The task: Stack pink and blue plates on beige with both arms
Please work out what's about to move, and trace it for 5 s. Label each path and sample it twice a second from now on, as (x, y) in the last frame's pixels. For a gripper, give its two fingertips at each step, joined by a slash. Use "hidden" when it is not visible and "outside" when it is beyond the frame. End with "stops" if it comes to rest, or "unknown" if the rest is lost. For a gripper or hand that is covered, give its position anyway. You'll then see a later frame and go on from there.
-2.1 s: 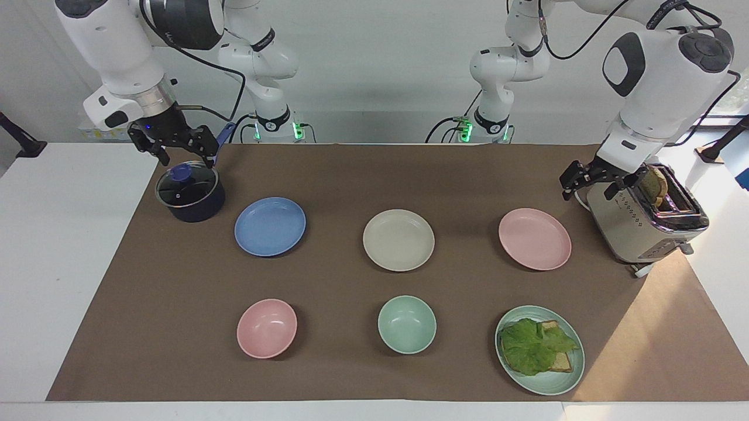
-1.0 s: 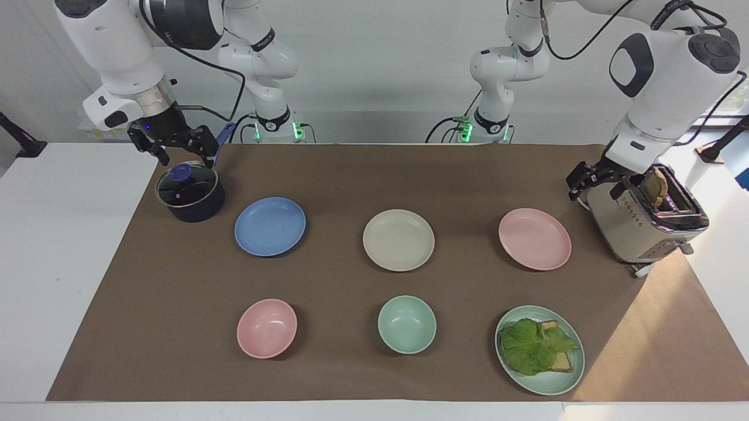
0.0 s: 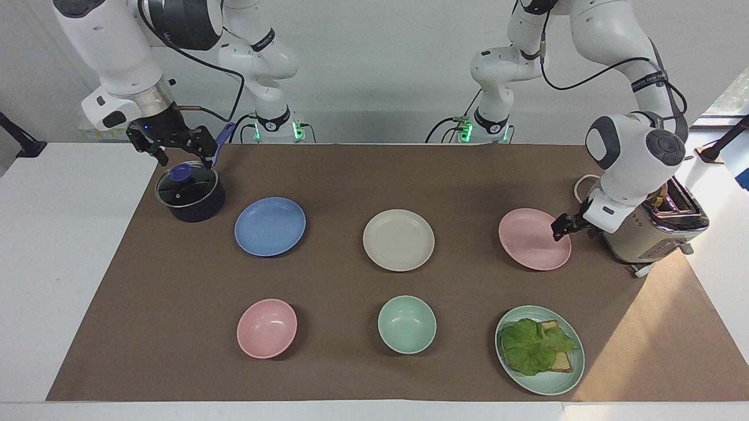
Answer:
pink plate: (535, 239) (535, 239) (535, 239) (532, 242) (533, 252) (526, 241) (477, 223) (413, 225) (401, 236) stops
robot's left gripper: (558, 238)/(591, 234) (555, 248)/(585, 244) (544, 256)/(572, 252) (557, 253)/(568, 252) (562, 248)/(562, 248) (562, 236)/(562, 236) (501, 213)/(501, 213) (439, 221)/(439, 221) (433, 229)/(434, 228) (426, 231)/(448, 226) (478, 227)/(505, 218)

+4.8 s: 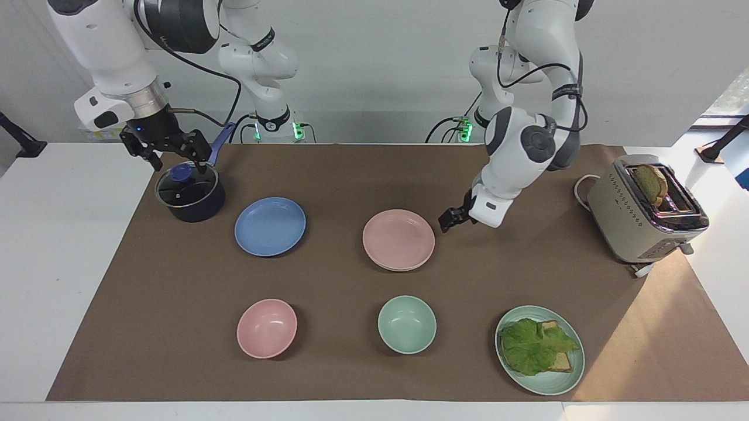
blue plate: (270, 226) (270, 226) (270, 226) (270, 226) (270, 226) (270, 227) (276, 223) (332, 222) (369, 232) (388, 235) (392, 235)
robot's left gripper: (445, 231)/(472, 223) (526, 215)/(558, 208) (569, 198)/(608, 196) (578, 177)/(619, 175) (578, 177)/(619, 175) (578, 177)/(619, 175) (578, 177)/(619, 175) (579, 177)/(620, 175) (581, 176)/(622, 175) stops
robot's right gripper: (160, 168)/(202, 171) (179, 197)/(215, 198) (209, 214)/(239, 213) (219, 219)/(246, 218) (228, 222)/(249, 222) (238, 224)/(241, 224) (240, 220)/(241, 220) (298, 219)/(300, 219) (338, 228)/(339, 228) (353, 232)/(355, 232) (356, 232)/(358, 231)

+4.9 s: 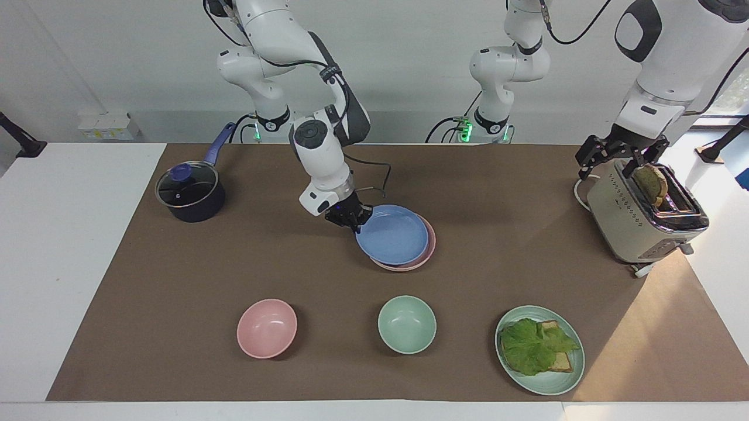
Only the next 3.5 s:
robot's right gripper: (356, 231)/(357, 231) (358, 231)/(359, 231) (357, 231)/(365, 231) (343, 228)/(374, 225) (264, 211)/(299, 214) (193, 172)/(231, 178) (178, 151)/(219, 157) (181, 156)/(222, 162)

